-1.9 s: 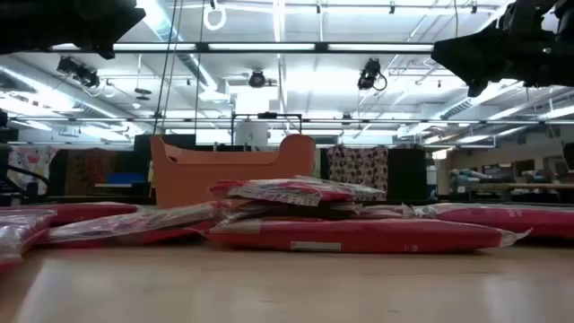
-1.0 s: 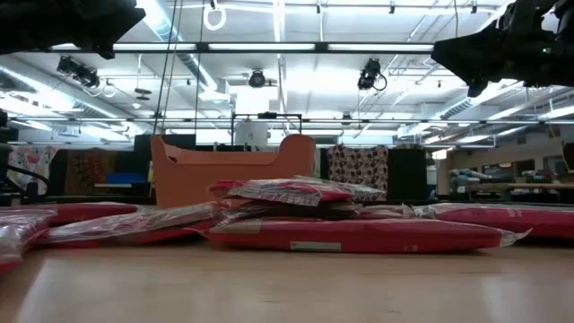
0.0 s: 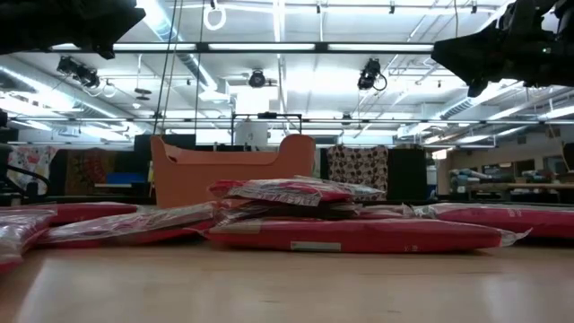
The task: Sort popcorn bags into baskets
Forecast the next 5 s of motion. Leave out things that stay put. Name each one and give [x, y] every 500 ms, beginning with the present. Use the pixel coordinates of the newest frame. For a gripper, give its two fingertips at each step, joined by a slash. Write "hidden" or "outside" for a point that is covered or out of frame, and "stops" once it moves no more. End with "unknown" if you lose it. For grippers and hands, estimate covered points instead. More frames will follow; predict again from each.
red popcorn bag: [294, 191] [294, 191] [294, 191] [294, 191] [294, 191] [294, 191] [294, 191] [294, 191] [289, 191] [282, 188] [280, 172]
robot's left gripper: [145, 11]/outside [145, 12]/outside [144, 8]/outside outside outside outside [140, 0]/outside stops
robot's right gripper: [434, 46]/[431, 54] [445, 17]/[440, 28] [400, 67]/[397, 76] [345, 111]/[343, 115] [297, 138]/[294, 139] [299, 156]/[302, 152] [333, 168]/[326, 160] [378, 176]/[354, 154] [374, 215]/[345, 186] [348, 202]/[342, 195] [338, 163]/[337, 163]

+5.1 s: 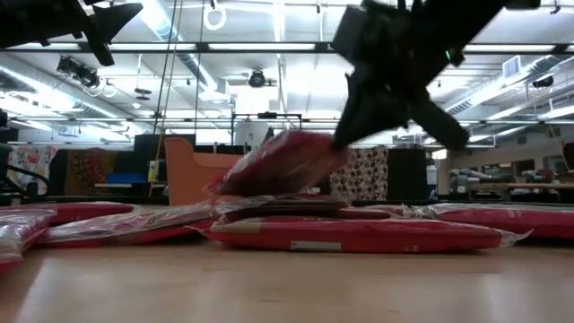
red popcorn bag: [280, 165] [268, 118] [248, 86] [242, 102] [236, 140] hidden hidden hidden hidden hidden hidden
robot's right gripper: [333, 144]/[333, 144] [304, 99]/[304, 99] [279, 74]/[279, 74] [273, 87]/[273, 87] [259, 125]/[259, 125] [257, 159]/[258, 152] [265, 135]/[258, 132] [339, 165]/[327, 158] [408, 199]/[386, 186] [416, 212]/[398, 201] [412, 219]/[399, 211]

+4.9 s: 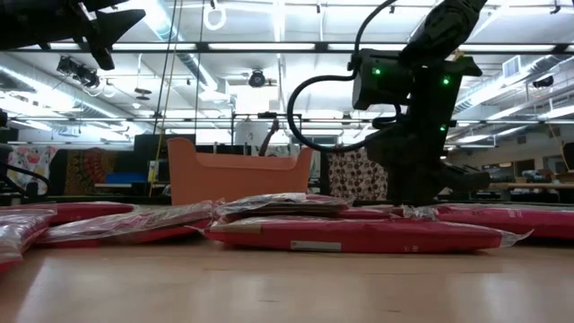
red popcorn bag: [386, 212] [354, 182] [323, 152] [252, 87] [239, 107] hidden hidden hidden hidden hidden hidden
robot's right gripper: [413, 219]/[397, 209] [405, 211]/[403, 210] [340, 145]/[339, 144] [273, 86]/[272, 85] [253, 108]/[253, 107] [258, 145]/[259, 139] [276, 136]/[266, 131] [365, 168]/[338, 161] [435, 156]/[410, 149] [531, 172]/[491, 158] [569, 210]/[526, 184]

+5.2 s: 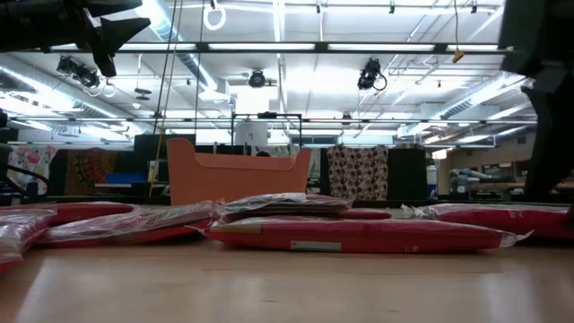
red popcorn bag: [509, 221] [509, 222] [447, 154] [382, 103] [309, 118] [251, 131] hidden hidden hidden hidden hidden
red popcorn bag: [283, 205] [283, 205] [283, 205] [283, 205] [283, 205] [283, 205] [283, 205] [283, 205] [282, 205] [282, 205] [270, 205]
robot's right gripper: outside/[539, 196] outside/[552, 222] [528, 177]/[526, 176] [378, 83]/[377, 81] [294, 110]/[294, 109] [250, 122]/[250, 121] [257, 147]/[255, 141] [251, 144]/[245, 135] [347, 179]/[326, 171] [348, 209]/[326, 191] [324, 221]/[310, 205]

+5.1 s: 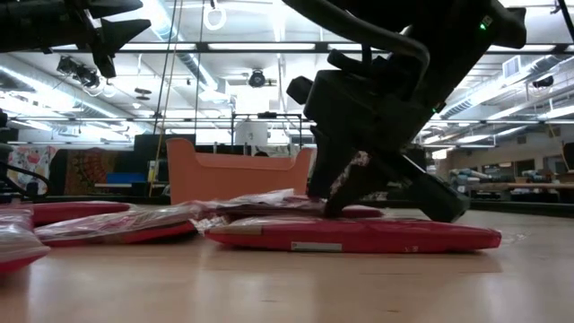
red popcorn bag: [267, 205] [257, 178] [255, 119] [277, 129] [297, 146] [302, 140] [292, 125] [276, 107] [257, 86] [239, 70] [245, 87]
red popcorn bag: [301, 214] [287, 184] [283, 150] [306, 156] [325, 171] [331, 171] [320, 163] [311, 191] [308, 214] stops
robot's left gripper: [151, 21]/[145, 3] [151, 22]/[145, 3] [151, 24]/[146, 5] [171, 71]/[170, 55] [181, 69]/[182, 56] [187, 60]/[177, 42] [202, 85]/[189, 68] [243, 105]/[230, 91] [241, 101]/[224, 84] [239, 90]/[234, 84] [238, 106]/[238, 104]
robot's right gripper: [322, 218]/[312, 207] [304, 166]/[303, 164] [292, 88]/[291, 87] [313, 103]/[313, 102] [337, 127]/[337, 126] [342, 122]/[342, 121] [318, 103]/[318, 103] [308, 89]/[309, 89] [283, 51]/[284, 51] [271, 35]/[274, 36] [319, 109]/[326, 102]

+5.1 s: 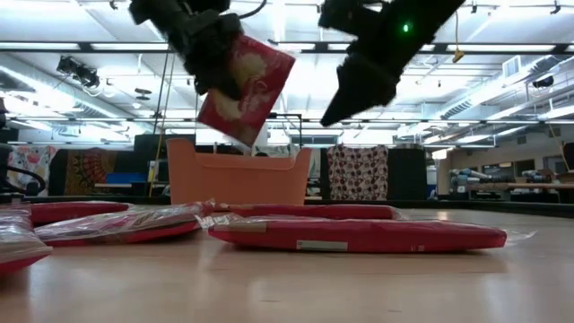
red popcorn bag: [247, 91] [237, 127] [233, 164] hidden hidden hidden hidden hidden hidden hidden hidden
red popcorn bag: [59, 214] [59, 214] [59, 214] [59, 214] [59, 214] [59, 214] [59, 214] [59, 214] [64, 203] [87, 145] [107, 95]
robot's left gripper: [244, 100]/[244, 99] [232, 140]/[232, 139] [224, 159]/[225, 157] [241, 113]/[239, 110] [198, 107]/[196, 96] [116, 125]/[124, 121] [50, 172]/[62, 182] [27, 202]/[36, 220] [8, 218]/[10, 239] outside [150, 85]/[151, 85]
robot's right gripper: [324, 123]/[329, 113] [325, 144]/[328, 135] [322, 144]/[326, 138] [324, 152]/[327, 144] [325, 147]/[328, 138] [331, 136]/[331, 128] [337, 132]/[333, 124] [346, 141]/[339, 132] [350, 140]/[341, 132] [353, 140]/[342, 132] [353, 133]/[341, 128]

